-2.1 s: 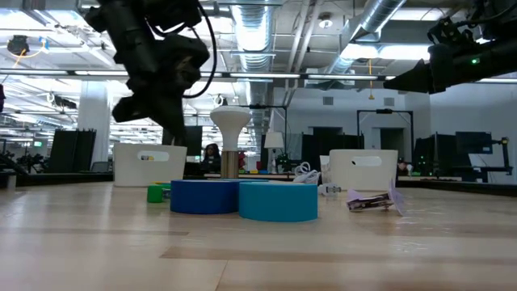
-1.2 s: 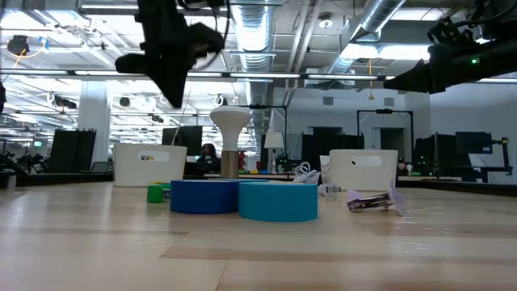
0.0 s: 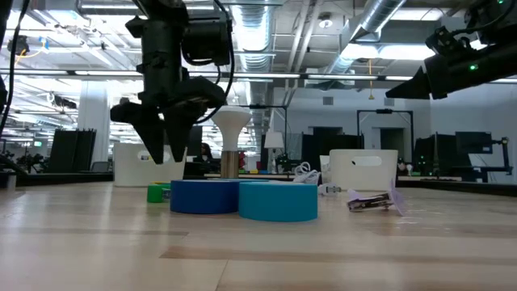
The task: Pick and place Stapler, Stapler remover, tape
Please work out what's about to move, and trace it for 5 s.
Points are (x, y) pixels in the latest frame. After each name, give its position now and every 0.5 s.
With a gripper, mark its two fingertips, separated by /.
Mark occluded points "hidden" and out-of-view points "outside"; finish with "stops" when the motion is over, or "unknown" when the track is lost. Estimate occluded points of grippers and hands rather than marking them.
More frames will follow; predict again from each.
small yellow block: (157, 189) (157, 189) (155, 189) (153, 188) (156, 180) (169, 147) (161, 135) (153, 124) (138, 134) (143, 134) (149, 131)
robot's left gripper: (159, 164)/(176, 162) (154, 178)/(173, 176) (152, 188)/(171, 187) (152, 194)/(162, 194) (158, 192)/(164, 192) (177, 144)/(182, 143) (165, 122)/(170, 121) (158, 122)/(161, 122) (143, 138)/(147, 138) (146, 137)/(150, 137) (154, 134)/(158, 134)

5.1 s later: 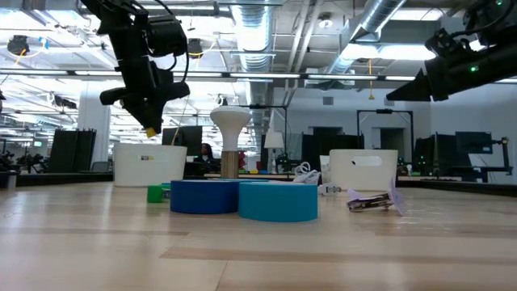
small yellow block: (150, 131) (139, 144) (137, 157) hidden hidden hidden hidden hidden hidden hidden hidden
robot's left gripper: (154, 134)/(158, 134) (143, 146)/(147, 147) (139, 155)/(146, 156) (139, 154)/(150, 155) (166, 126)/(169, 126) (172, 78)/(172, 78) (128, 51)/(128, 51) outside outside outside outside
robot's right gripper: (387, 98)/(387, 98) (387, 98)/(387, 98) (387, 98)/(387, 98) (387, 98)/(387, 98) (385, 89)/(385, 89) (385, 87)/(385, 87) (383, 81)/(383, 81) (383, 81)/(383, 81) (385, 88)/(385, 88) (386, 92)/(386, 92) (386, 92)/(386, 92)

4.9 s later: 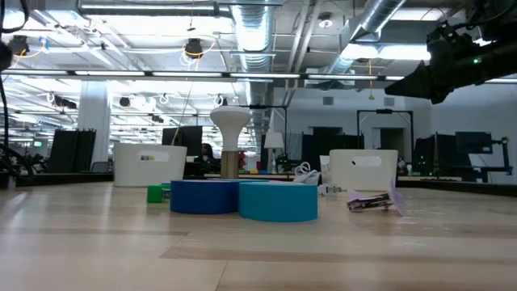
beige staple remover: hidden hidden hidden hidden hidden hidden hidden (111, 28) (198, 47) (284, 66) (305, 81)
robot's left gripper: outside outside outside outside outside outside outside (119, 36)/(119, 35) (237, 41)/(237, 41) (282, 67)/(282, 66) (307, 71)/(307, 70)

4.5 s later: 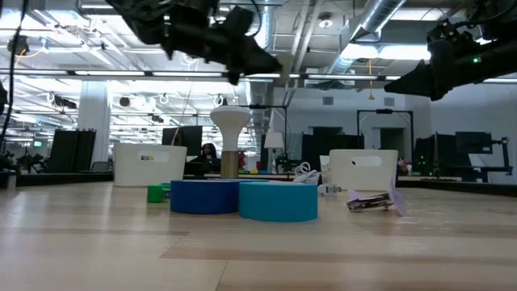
beige staple remover: (284, 66) (305, 81) (325, 96) (338, 106) (341, 112) (349, 101) (353, 83) (354, 69) (350, 74) (349, 74) (341, 80)
robot's left gripper: (282, 67)/(282, 66) (307, 71)/(307, 70) (321, 95)/(322, 95) (335, 101)/(336, 101) (337, 109)/(338, 109) (346, 103)/(346, 102) (352, 59)/(352, 58) (350, 67)/(350, 66) (347, 71)/(348, 71) (347, 72)/(347, 71) (336, 79)/(337, 78)
robot's right gripper: (385, 89)/(385, 89) (385, 89)/(385, 89) (385, 89)/(385, 89) (385, 89)/(385, 89) (385, 89)/(385, 89) (384, 82)/(384, 82) (376, 77)/(375, 78) (357, 74)/(357, 78) (350, 77)/(351, 78) stops

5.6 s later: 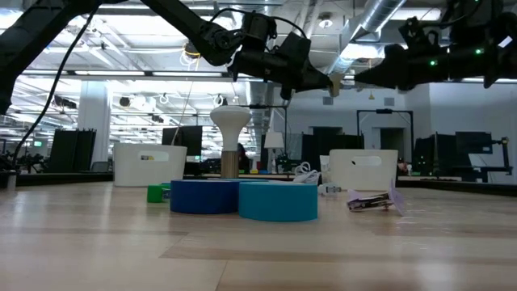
beige staple remover: (334, 83) (334, 90) (333, 92) (332, 94) (334, 94) (336, 93) stops
robot's left gripper: (331, 82)/(331, 82) (331, 89)/(331, 88) (331, 94)/(331, 93) (332, 92)/(333, 91) (329, 95)/(329, 94) (334, 92)/(334, 92) stops
robot's right gripper: (355, 78)/(355, 78) (340, 78)/(342, 79) (337, 81)/(341, 81) (342, 90)/(344, 91) (352, 93)/(352, 93) (345, 89)/(344, 90) (343, 83)/(342, 84) (343, 83)/(343, 84) (343, 85)/(343, 85) (343, 86)/(342, 87) (339, 87)/(339, 87)

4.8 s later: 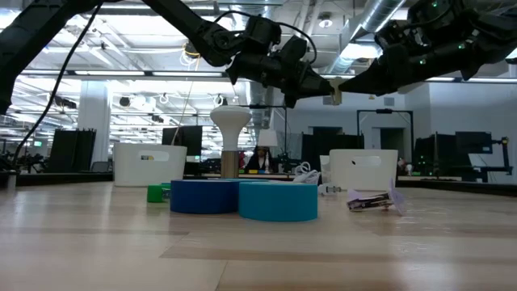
beige staple remover: (336, 91) (335, 91) (340, 101) (355, 126) (367, 144) hidden hidden hidden hidden hidden hidden
robot's left gripper: (336, 89)/(336, 88) (334, 90)/(334, 88) (327, 98)/(330, 95) (324, 101)/(328, 97) (324, 102)/(328, 97) (306, 89)/(308, 86) (233, 66)/(233, 66) (199, 81)/(199, 81) (221, 74)/(221, 74) (218, 97)/(218, 97) (214, 141)/(202, 148)
robot's right gripper: (339, 87)/(339, 87) (339, 87)/(339, 87) (342, 94)/(342, 94) (365, 130)/(365, 130) (368, 136)/(370, 136) (356, 112)/(358, 112) (360, 85)/(360, 85) (361, 80)/(361, 80) (361, 78)/(361, 78) (362, 81)/(362, 81) (357, 98)/(357, 98)

